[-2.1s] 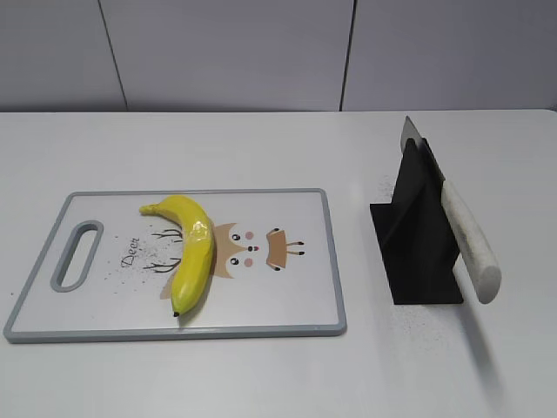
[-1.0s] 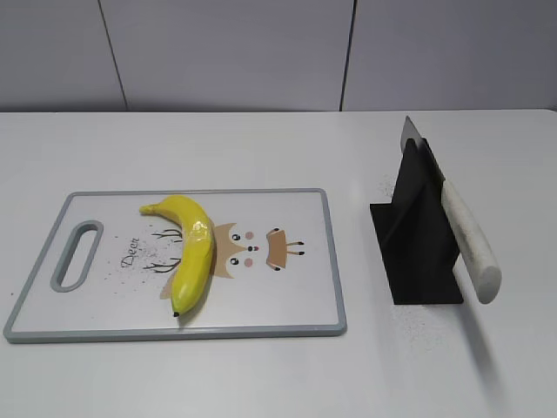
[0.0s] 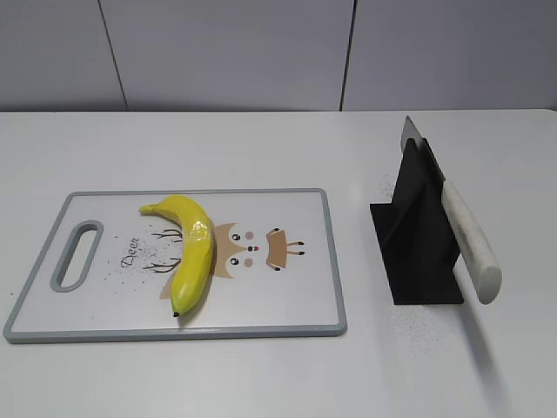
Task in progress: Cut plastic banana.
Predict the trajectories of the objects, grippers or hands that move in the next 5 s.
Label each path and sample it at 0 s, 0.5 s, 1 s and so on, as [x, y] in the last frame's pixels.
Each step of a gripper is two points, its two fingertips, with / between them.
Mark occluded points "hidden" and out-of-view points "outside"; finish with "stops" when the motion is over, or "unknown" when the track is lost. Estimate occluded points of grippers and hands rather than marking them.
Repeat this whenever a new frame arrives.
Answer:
white-handled knife: [449, 202] [449, 202] [449, 202] [449, 202] [449, 202] [451, 200] [477, 177] [506, 100] [422, 42] [301, 111] [234, 145]
robot's left gripper: outside outside outside outside outside outside outside outside outside outside [93, 80]/[97, 122]
robot's right gripper: outside outside [554, 231]/outside [466, 227]/[520, 221] [446, 271]/[495, 268] [459, 278]/[477, 278] [487, 228]/[507, 228] [533, 162]/[553, 162] [475, 91]/[487, 81] [387, 127]/[389, 115] [327, 170]/[325, 158]

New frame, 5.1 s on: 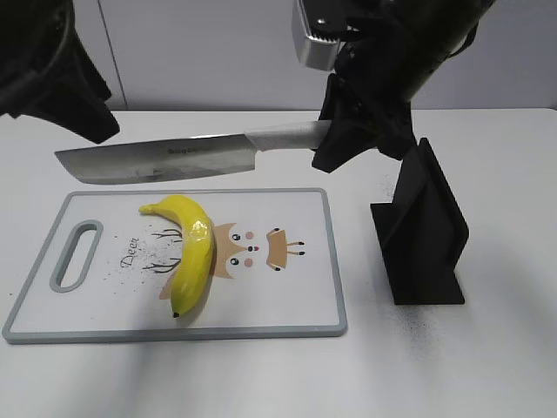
white-handled knife: [221, 152] [209, 137] [218, 168] [223, 211] [223, 199] [219, 151] [237, 132] [298, 74] [353, 71] [407, 99] [460, 137]
robot's left gripper: [102, 96]/[105, 136] [112, 136]/[114, 163] [130, 152]/[130, 155] [157, 232]/[158, 235] [155, 227]/[157, 231] [128, 160]/[129, 165] [128, 140]/[140, 183] outside/[44, 76] outside outside outside
robot's right gripper: [320, 163]/[318, 152] [306, 151]/[305, 140] [301, 155]/[300, 144] [304, 236]/[304, 227] [305, 217]/[305, 208] [307, 150]/[306, 139] [313, 158]/[312, 147] [359, 93]/[365, 84] [344, 79]/[356, 76] [431, 138]/[448, 136] [479, 182]/[497, 183]

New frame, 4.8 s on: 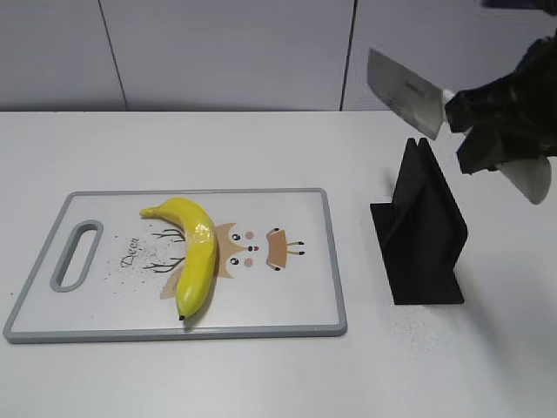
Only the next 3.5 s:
white-handled knife: [456, 122] [465, 153] [466, 152] [459, 191] [455, 215] stops
robot's right gripper: [472, 161]/[490, 161] [477, 195]/[495, 196] [473, 192]/[491, 194] [478, 248]/[496, 250] [458, 216]/[529, 220] outside outside outside

